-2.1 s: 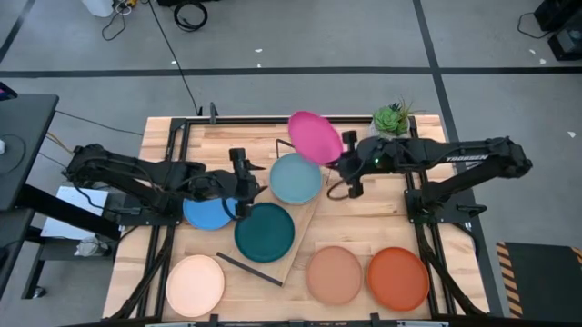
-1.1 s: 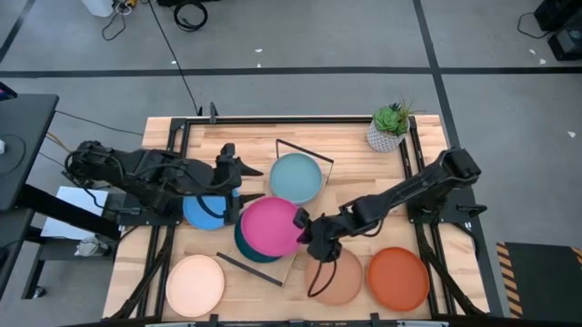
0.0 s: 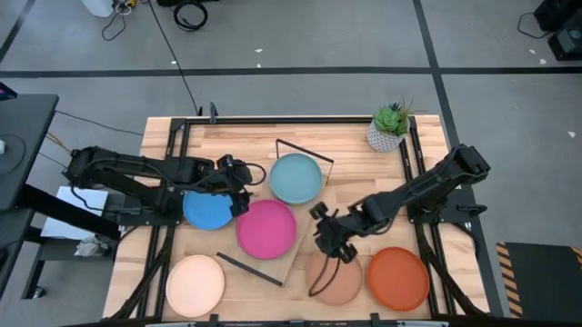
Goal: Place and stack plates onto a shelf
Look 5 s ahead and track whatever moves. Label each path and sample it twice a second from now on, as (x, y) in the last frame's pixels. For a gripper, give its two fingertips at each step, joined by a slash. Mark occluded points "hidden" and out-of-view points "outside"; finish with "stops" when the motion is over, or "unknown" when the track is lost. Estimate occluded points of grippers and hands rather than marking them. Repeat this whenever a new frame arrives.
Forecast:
magenta plate: (266, 229) (266, 229) (266, 229) (268, 230) (269, 230) (271, 232) (275, 235) (276, 236) (276, 236) (276, 236) hidden
bright blue plate: (210, 203) (210, 203) (211, 203) (215, 201) (218, 200) (229, 201) (253, 208) (269, 221) (273, 234) stops
robot's left gripper: (248, 180)/(253, 194) (226, 174)/(231, 183) (216, 171)/(221, 178) (216, 180)/(220, 186) (216, 183)/(216, 184) (214, 165)/(214, 165) (236, 172)/(237, 173) (260, 197)/(260, 198) (268, 206)/(268, 206) (271, 196)/(272, 204) (288, 217)/(285, 225)
robot's right gripper: (318, 241)/(314, 235) (334, 246)/(330, 239) (336, 246)/(332, 239) (335, 248)/(332, 242) (335, 248)/(332, 241) (339, 245)/(337, 238) (339, 238)/(337, 231) (340, 239)/(338, 232) (340, 239)/(338, 232) (340, 241)/(338, 234) (323, 246)/(321, 239)

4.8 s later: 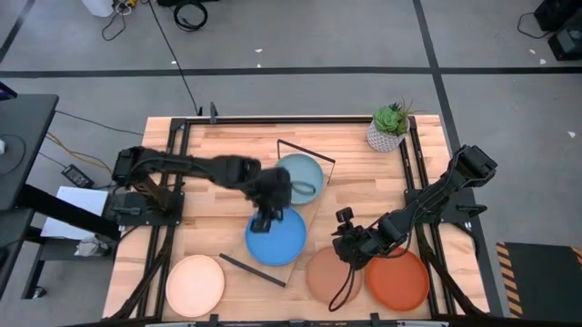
robot's left gripper: (282, 211)/(280, 220) (290, 216)/(287, 225) (285, 214)/(282, 223) (272, 213)/(270, 223) (272, 207)/(270, 216) (267, 204)/(268, 212) (246, 222)/(246, 230) (241, 225)/(241, 233) (238, 222)/(238, 230) (278, 216)/(275, 225) (275, 211)/(272, 219)
robot's right gripper: (335, 242)/(333, 235) (309, 238)/(307, 231) (305, 234)/(303, 227) (315, 236)/(313, 229) (331, 259)/(328, 253) (314, 236)/(312, 231) (318, 241)/(316, 235) (317, 241)/(315, 236) (317, 241)/(315, 236) (336, 247)/(334, 242) (340, 251)/(338, 240)

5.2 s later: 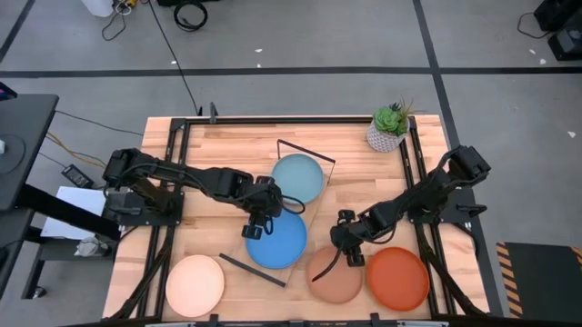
dusty salmon plate: (334, 274) (337, 268) (340, 245) (337, 227) (333, 225) (329, 221) (318, 215) (298, 189) (297, 175) stops
robot's left gripper: (273, 211)/(271, 219) (268, 210)/(266, 219) (276, 205)/(274, 215) (302, 203)/(296, 212) (317, 214)/(307, 218) (316, 229)/(312, 230) (310, 231)/(307, 232) (292, 199)/(290, 202) (294, 188)/(292, 192) (295, 187)/(293, 197) (297, 177)/(296, 186)
robot's right gripper: (340, 251)/(338, 240) (335, 241)/(334, 240) (339, 218)/(339, 217) (339, 199)/(339, 199) (332, 198)/(332, 197) (331, 196)/(331, 195) (329, 186)/(327, 180) (337, 181)/(336, 173) (339, 188)/(337, 180) (341, 204)/(339, 196) (343, 219)/(341, 212)

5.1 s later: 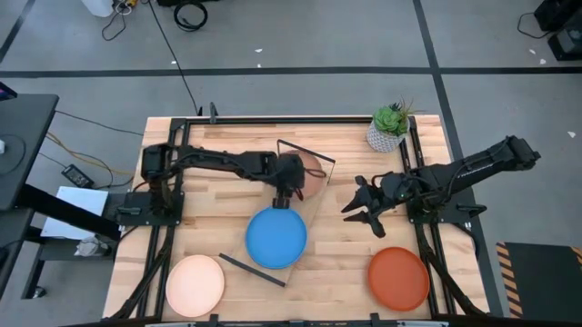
burnt orange plate: (397, 279) (397, 279) (397, 279) (393, 275) (388, 271) (386, 272) (386, 272) (385, 273) (365, 259) (363, 254) (355, 246)
robot's left gripper: (295, 182)/(294, 191) (298, 188)/(296, 197) (291, 221)/(287, 231) (278, 229)/(274, 239) (276, 228)/(273, 238) (276, 228)/(273, 238) (276, 228)/(273, 238) (286, 217)/(283, 227) (300, 209)/(296, 218) (301, 212)/(296, 221) (302, 215)/(296, 223)
robot's right gripper: (343, 220)/(341, 213) (343, 220)/(341, 213) (365, 244)/(363, 237) (388, 258)/(385, 251) (386, 253)/(384, 247) (375, 242)/(373, 236) (373, 246)/(371, 240) (373, 245)/(372, 245) (360, 231)/(360, 231) (358, 226)/(358, 226) (352, 218)/(352, 218)

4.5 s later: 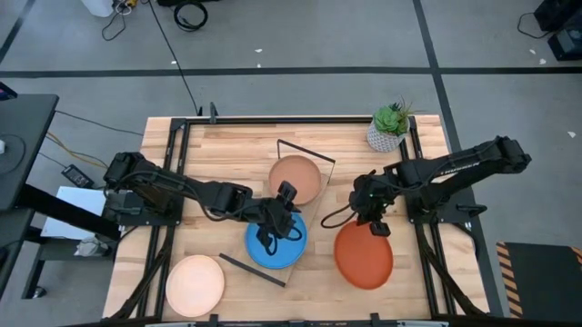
burnt orange plate: (363, 254) (355, 246) (347, 237) (339, 228) (334, 222) (329, 225) (318, 225) (300, 217) (284, 218) (275, 226) (273, 227)
robot's left gripper: (301, 212)/(296, 221) (302, 215)/(296, 223) (314, 220)/(304, 228) (318, 220)/(308, 225) (319, 225)/(308, 228) (315, 231)/(310, 233) (298, 238)/(296, 239) (284, 232)/(284, 234) (287, 227)/(287, 230) (286, 233)/(287, 235) (281, 238)/(281, 241)
robot's right gripper: (358, 226)/(358, 226) (352, 218)/(352, 218) (347, 209)/(347, 209) (343, 203)/(343, 203) (340, 197)/(340, 196) (338, 197)/(338, 196) (346, 182)/(346, 179) (352, 175)/(353, 172) (349, 175)/(349, 171) (347, 178)/(347, 174) (346, 182)/(346, 178)

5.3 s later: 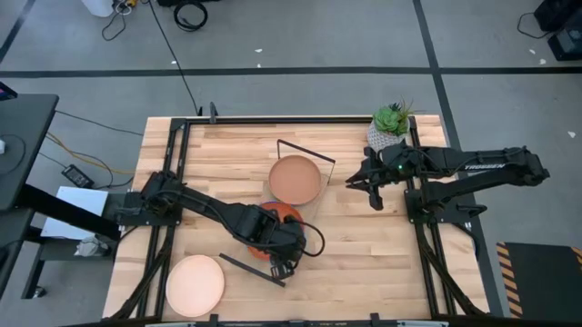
pale peach plate: (195, 285) (195, 285) (195, 285) (195, 285) (195, 285) (195, 285) (195, 285) (195, 285) (221, 298) (247, 311) (263, 319)
robot's left gripper: (284, 246)/(286, 255) (280, 231)/(281, 243) (278, 250)/(277, 258) (248, 281)/(248, 288) (215, 290)/(216, 292) (212, 292)/(212, 292) (220, 287)/(226, 294) (215, 294)/(222, 301) (216, 305)/(216, 305) outside outside
robot's right gripper: (346, 187)/(345, 183) (344, 193)/(344, 189) (346, 208)/(345, 204) (344, 205)/(343, 201) (344, 211)/(344, 207) (345, 217)/(345, 213) stops

